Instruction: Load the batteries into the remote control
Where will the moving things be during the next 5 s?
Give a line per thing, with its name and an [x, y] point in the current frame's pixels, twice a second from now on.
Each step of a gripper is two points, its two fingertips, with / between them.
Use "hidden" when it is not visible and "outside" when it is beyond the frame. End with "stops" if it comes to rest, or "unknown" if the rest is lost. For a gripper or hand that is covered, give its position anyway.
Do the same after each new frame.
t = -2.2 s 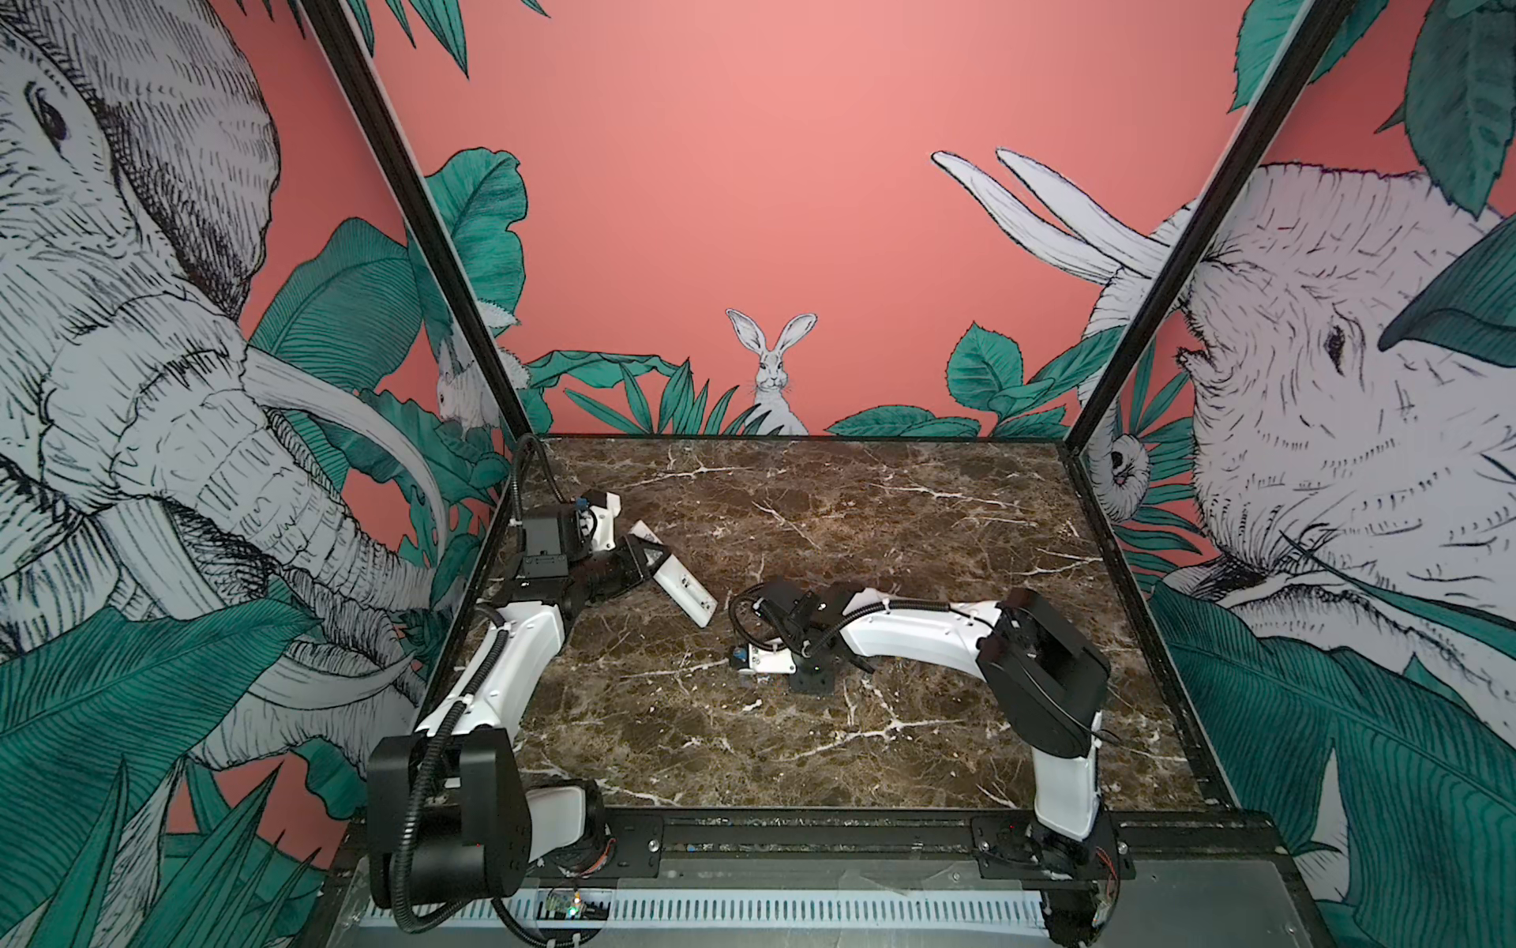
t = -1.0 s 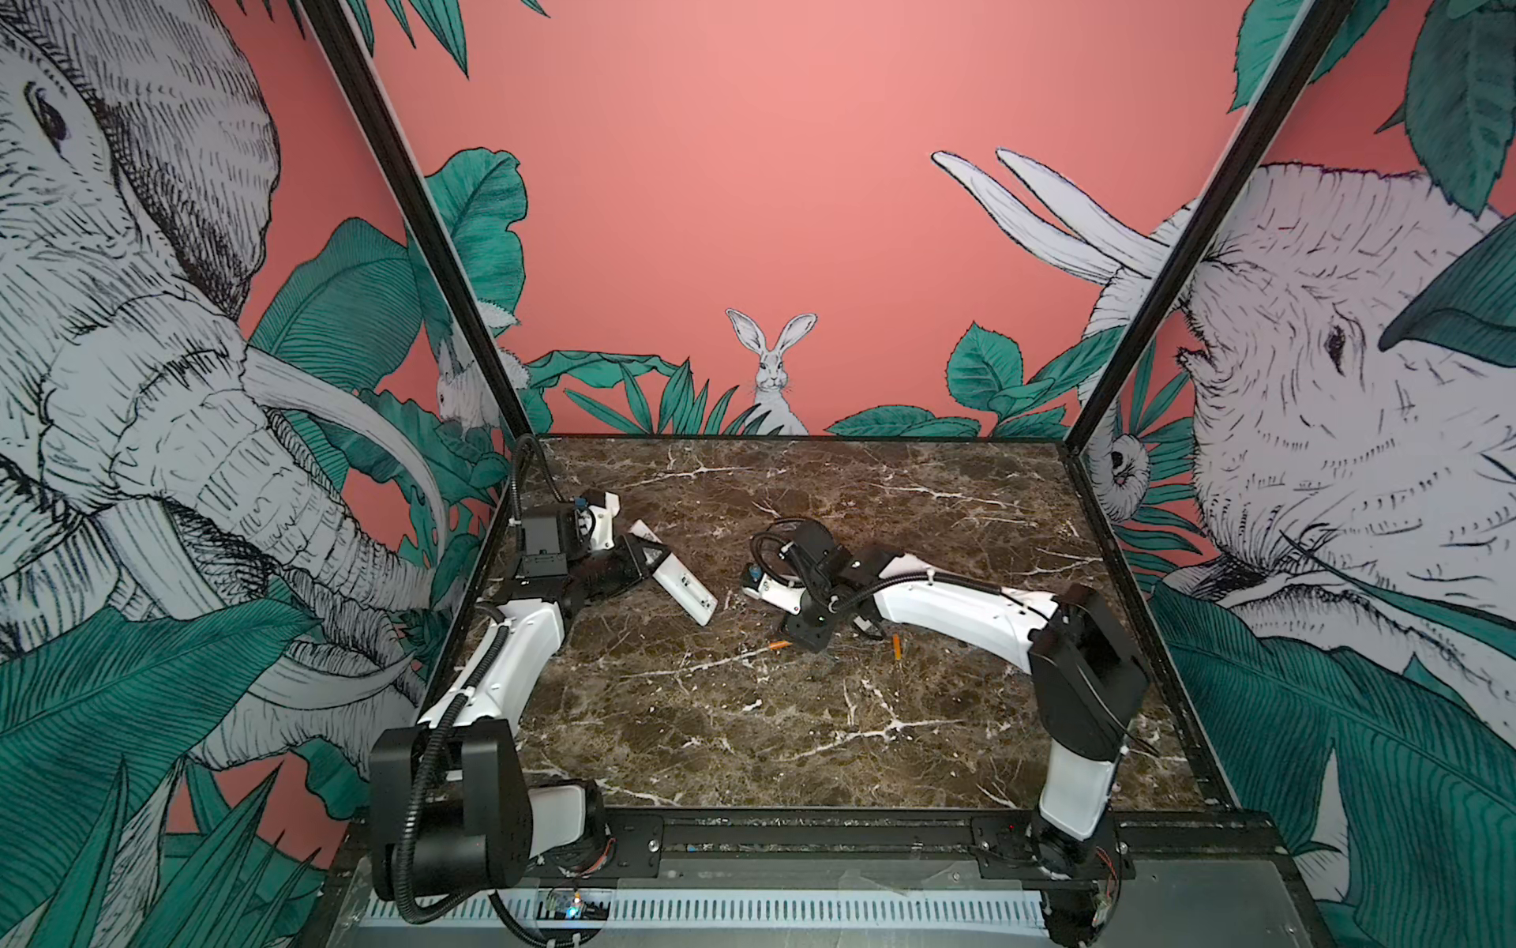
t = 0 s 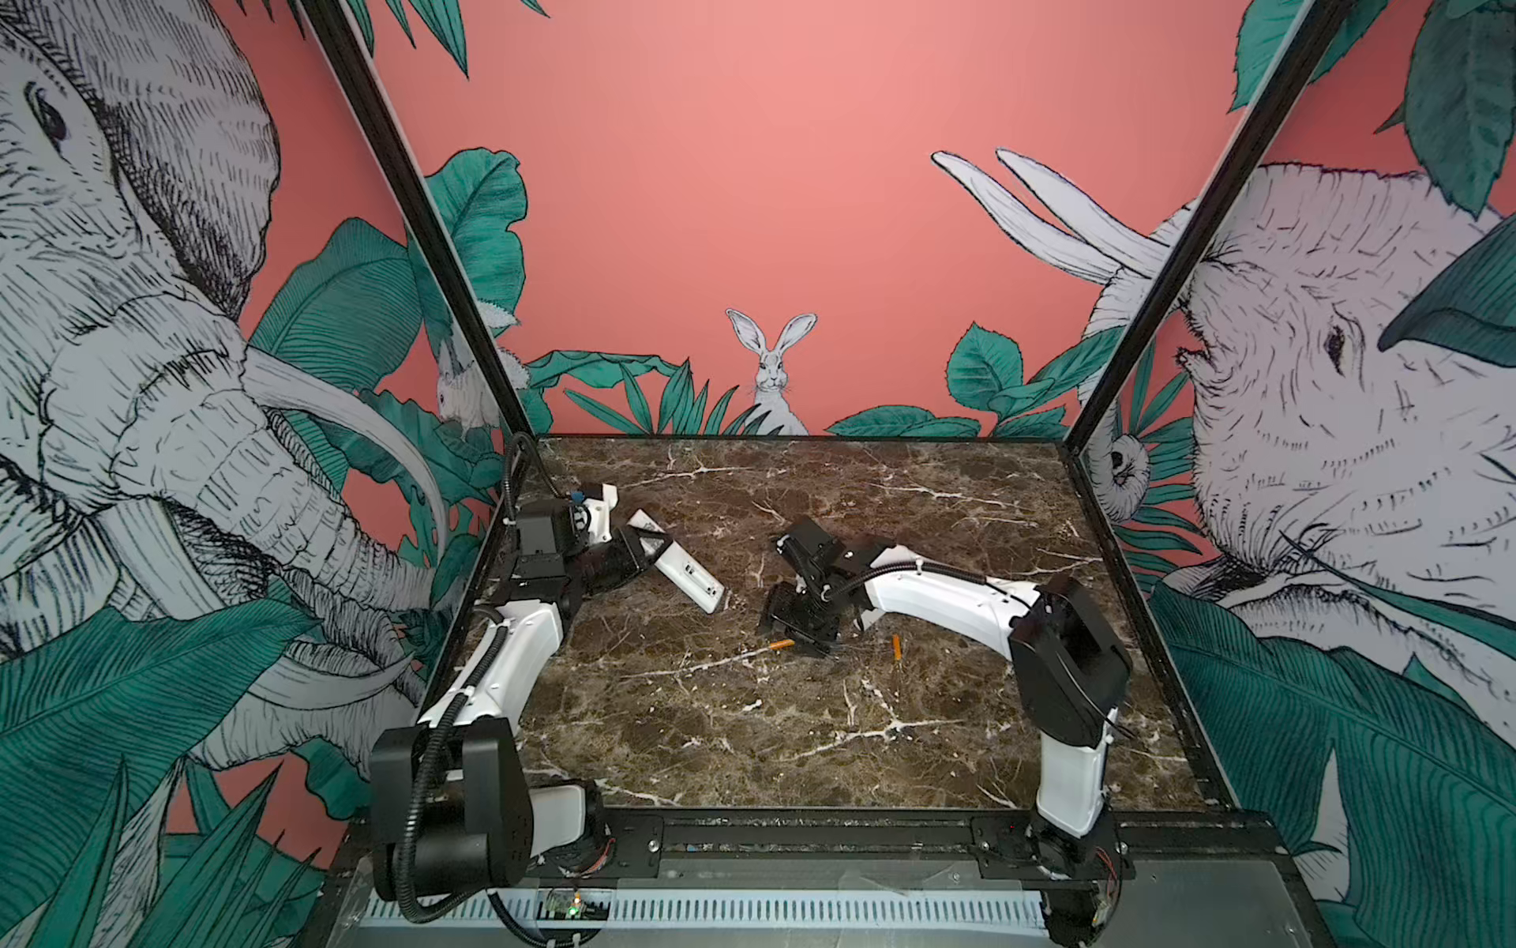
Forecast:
white remote control: [678, 562] [672, 555] [663, 547] [661, 549] [662, 551] [676, 557] [685, 559] [715, 581] [744, 604] stops
robot's left gripper: [664, 543]/[670, 539] [658, 534]/[664, 530] [650, 530]/[655, 526] [647, 530]/[653, 525] [649, 534]/[656, 530] [670, 539]/[677, 536] [675, 541]/[682, 538] [707, 560]/[714, 558] [736, 583]/[743, 581] stops
robot's right gripper: [760, 632]/[795, 651] [763, 630]/[793, 650] [771, 632]/[792, 646] [780, 635]/[786, 638] [811, 643]/[818, 640] [835, 657]/[849, 646] [842, 650]/[849, 645] [844, 652]/[847, 648] [808, 641]/[811, 637] [780, 648]/[783, 645] [774, 638]/[777, 636]

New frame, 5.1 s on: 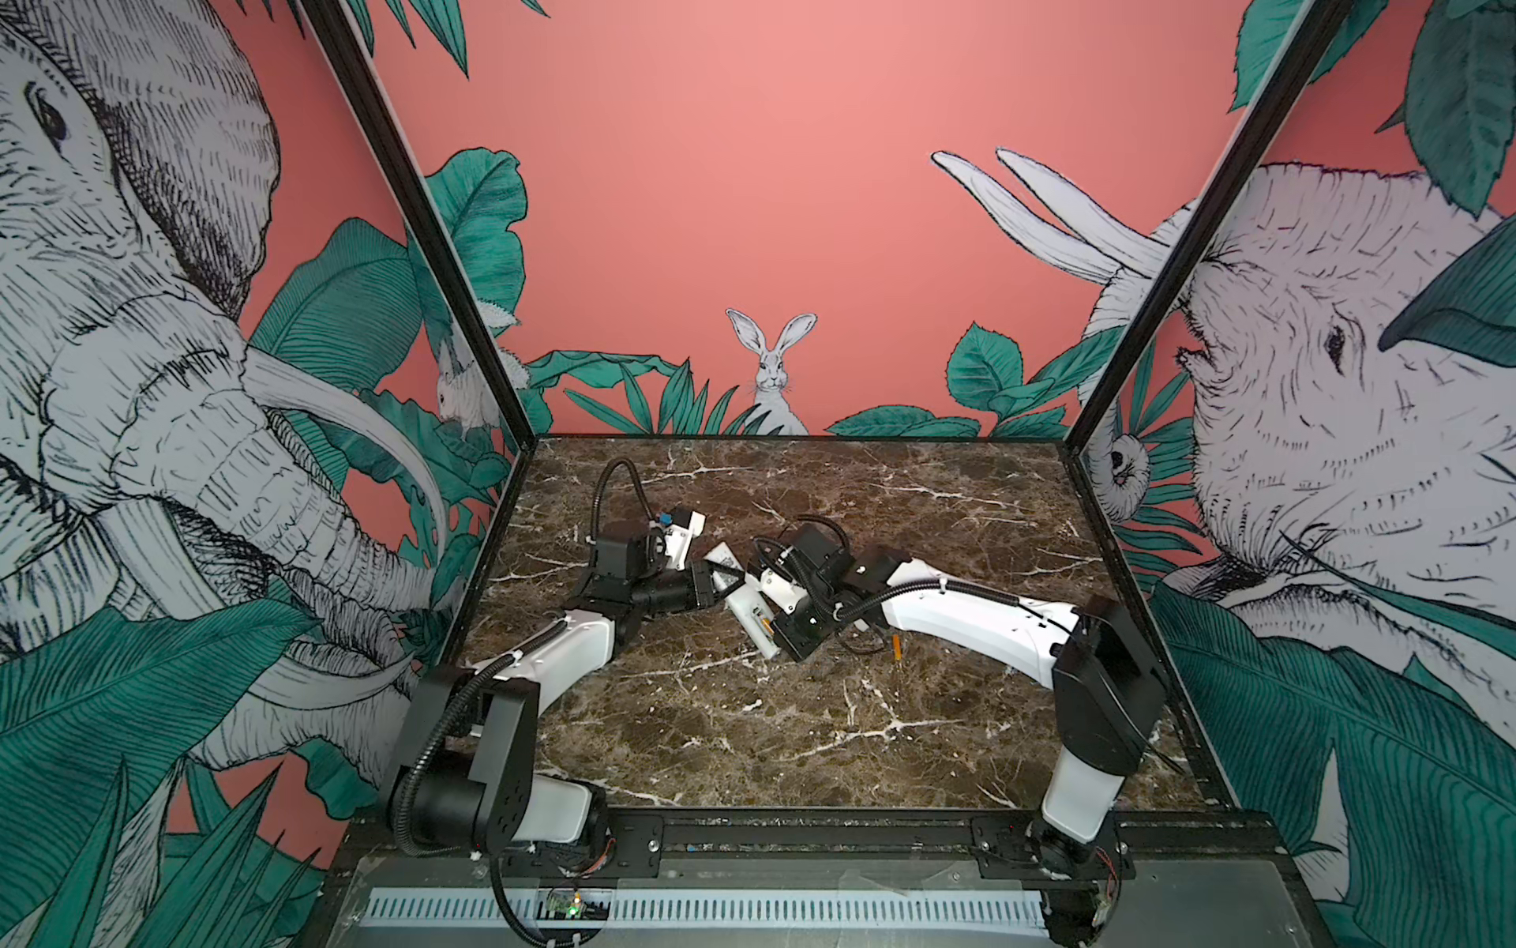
robot's right gripper: [777, 642]/[780, 639] [783, 643]/[786, 640] [782, 631]/[786, 628] [784, 626]/[792, 619] [784, 621]/[794, 613] [786, 616]/[792, 611] [779, 610]/[783, 606] stops

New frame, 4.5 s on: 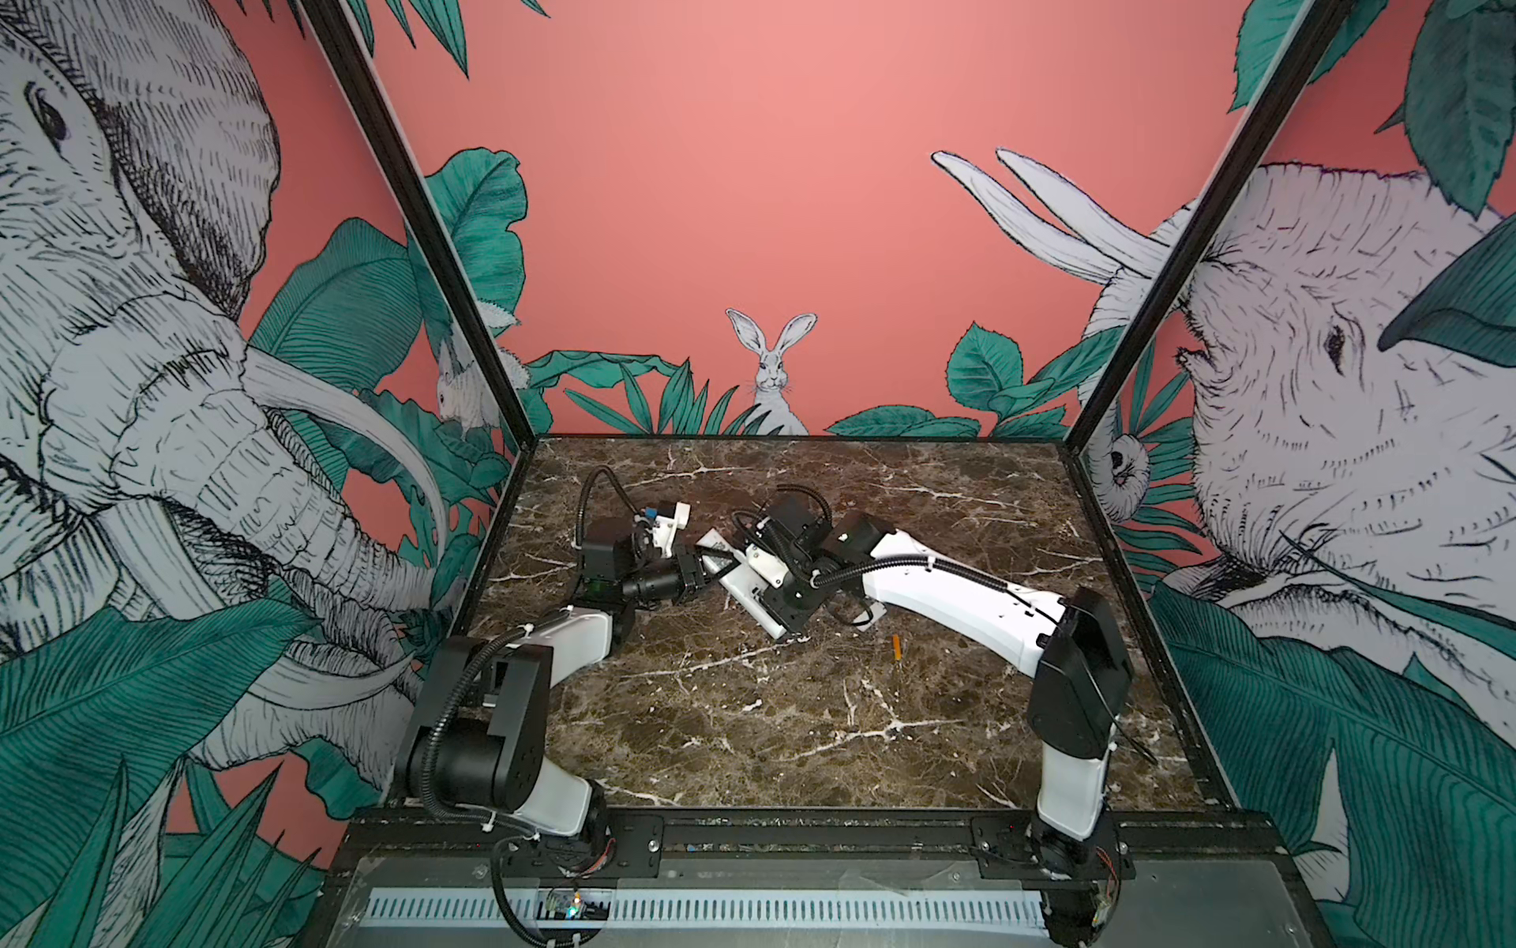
robot's right gripper: [776, 610]/[783, 603] [777, 606]/[778, 604] [773, 608]/[777, 604] [771, 607]/[775, 603] [767, 611]/[772, 605] [768, 610]/[772, 606] [766, 608]/[769, 605] [761, 608]/[762, 605] [756, 605]/[757, 602] stops

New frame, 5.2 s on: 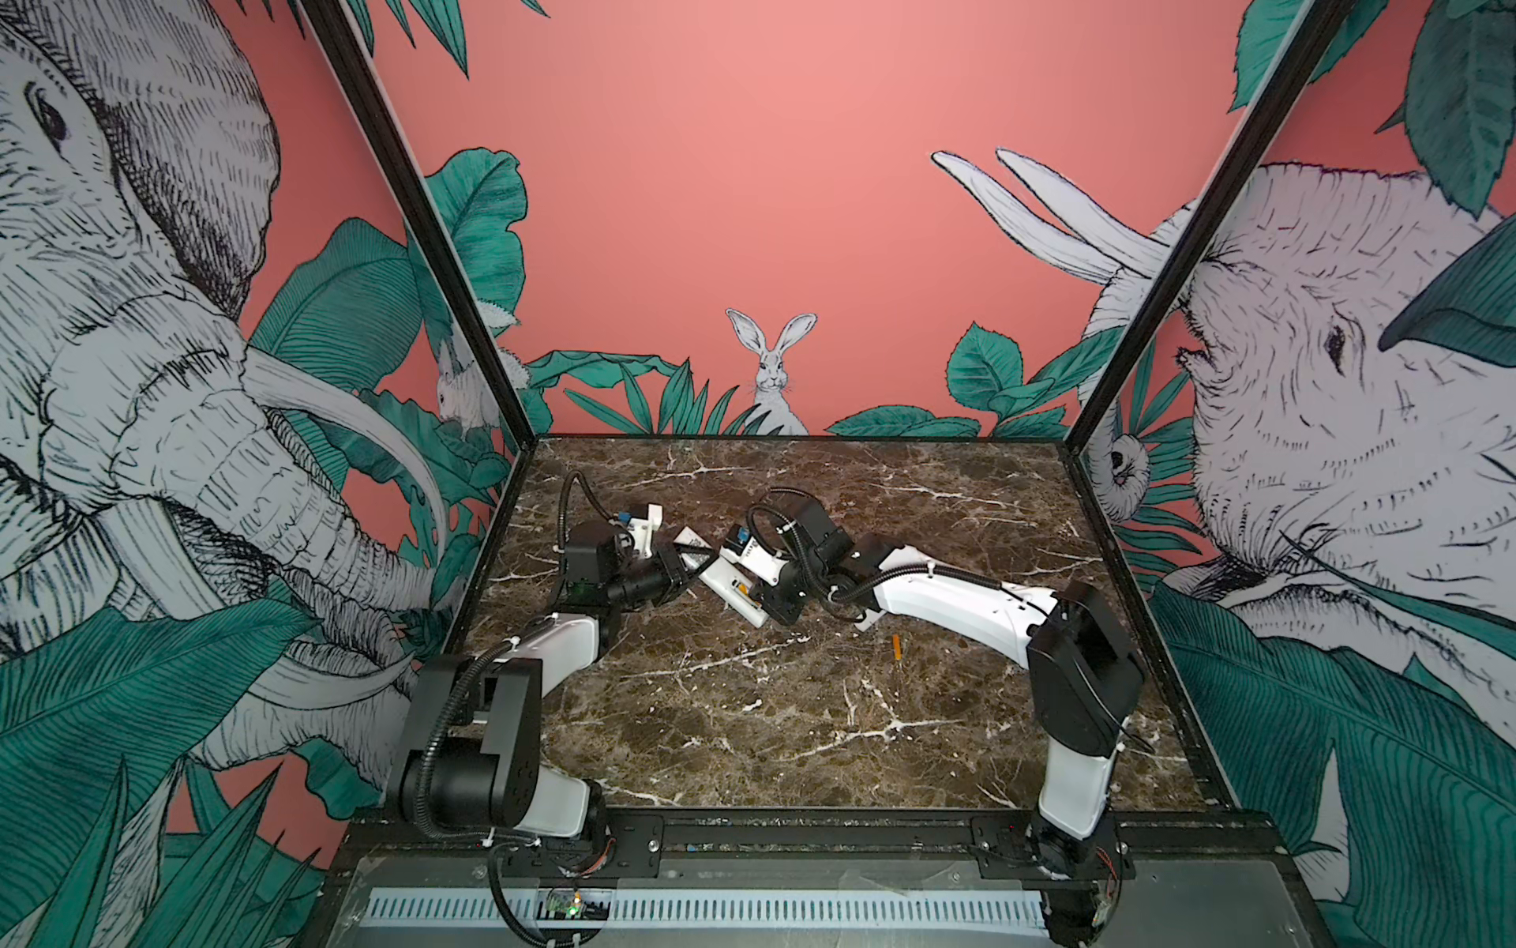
white remote control: [720, 576] [725, 580] [732, 584] [738, 585] [740, 587] stops
orange battery: [744, 590] [749, 595] [756, 601] [762, 604] [764, 607] stops
robot's left gripper: [717, 559]/[720, 554] [717, 560]/[721, 555] [728, 563]/[731, 559] [732, 566]/[736, 562] [734, 568]/[737, 565] [737, 570]/[741, 567] stops
robot's right gripper: [750, 598]/[752, 594] [751, 600]/[757, 590] [757, 606]/[767, 590] [764, 608]/[771, 598] [766, 611]/[772, 601] [792, 624]/[813, 600] [865, 644]/[912, 628] [896, 646]/[943, 636] [892, 657]/[928, 650] [890, 637]/[905, 635] [890, 634]/[895, 633]

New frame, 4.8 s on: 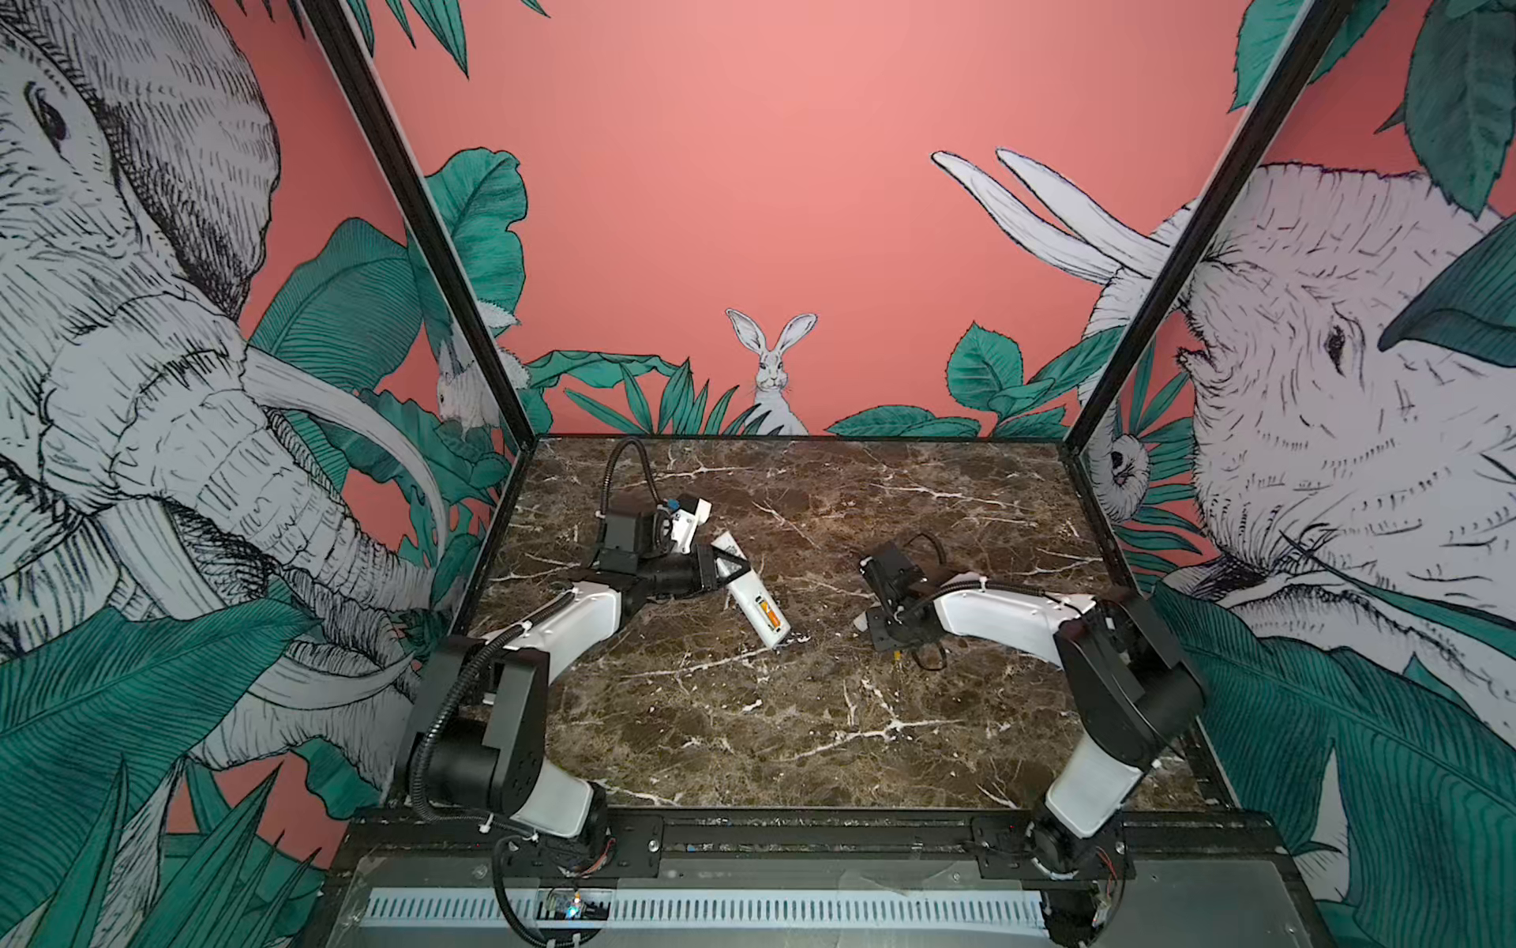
orange battery: hidden hidden [831, 630] [804, 613] [793, 608] [793, 609] [791, 611] [787, 611] [787, 621] stops
robot's right gripper: [890, 634]/[899, 632] [886, 633]/[890, 633] [839, 612]/[842, 610] [788, 593]/[790, 591] [780, 595]/[782, 592] [778, 602]/[780, 599] [779, 607]/[783, 601] [781, 619]/[793, 602] [783, 602]/[796, 588] [781, 624]/[792, 612] [776, 614]/[786, 604]

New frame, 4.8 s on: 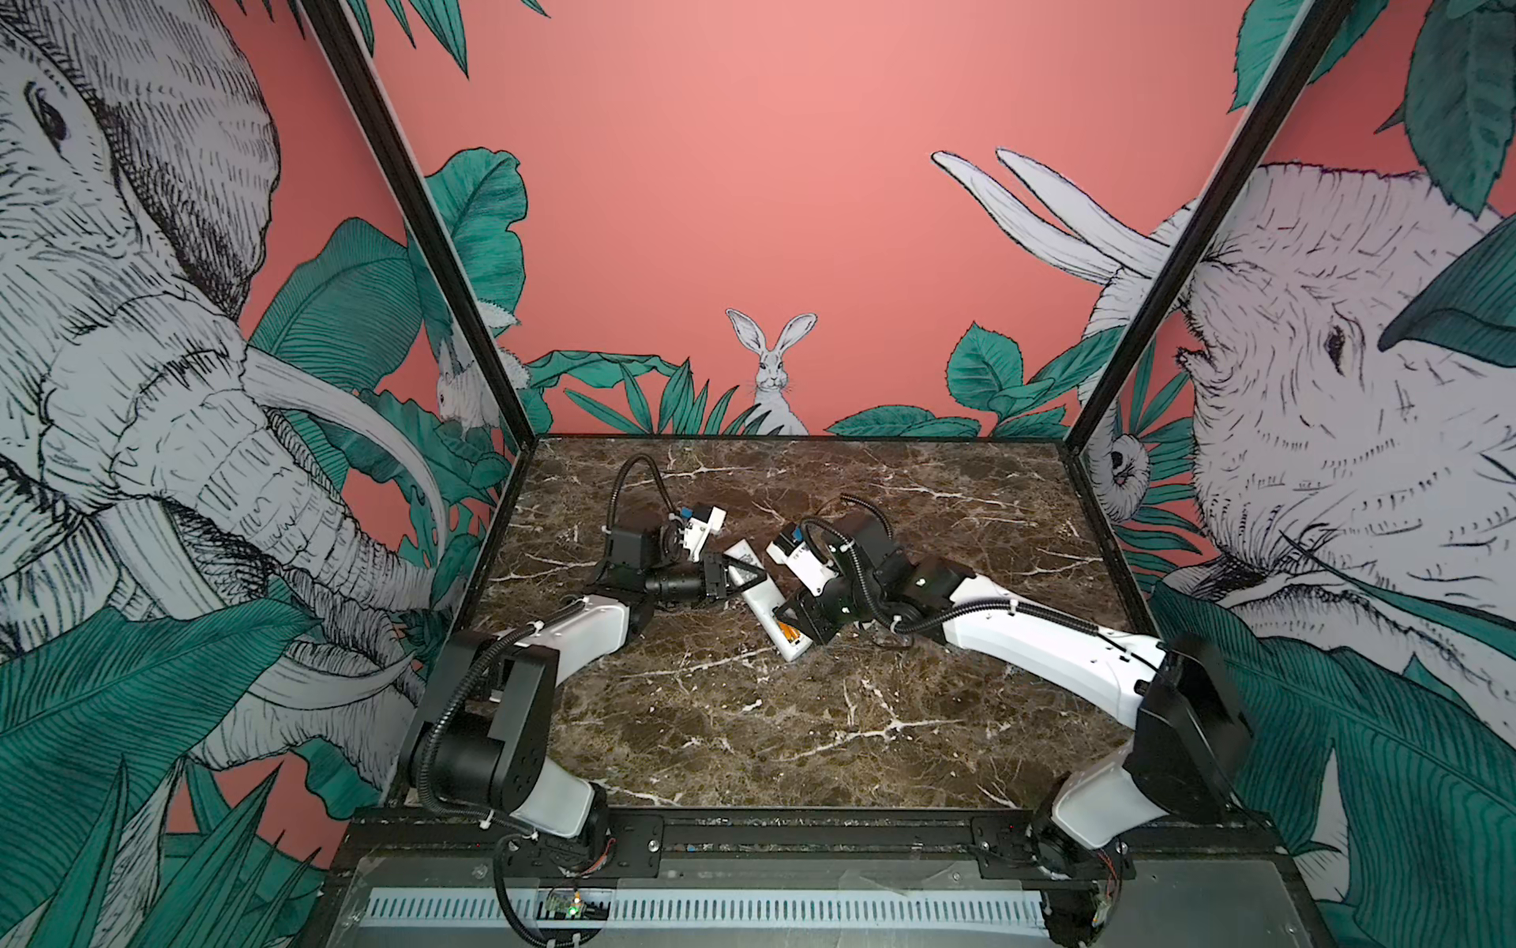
white remote control: [770, 600] [768, 600] [766, 600] [763, 598] [756, 591] [761, 591] [775, 596] [783, 597] [767, 593] [760, 614] [761, 632]
orange battery: [787, 628] [784, 628] [782, 628] [779, 623] [772, 615] [777, 615] [790, 623] [799, 625] [781, 618] [773, 640] [772, 657]
robot's right gripper: [776, 617]/[787, 606] [774, 617]/[781, 610] [772, 615]/[777, 610] [773, 618]/[774, 616] [773, 618]/[774, 616] [789, 622]/[799, 612] [803, 632]/[825, 614] [809, 634]/[821, 625] [838, 614]/[868, 606] [868, 622]/[892, 620] [875, 613]/[897, 610]

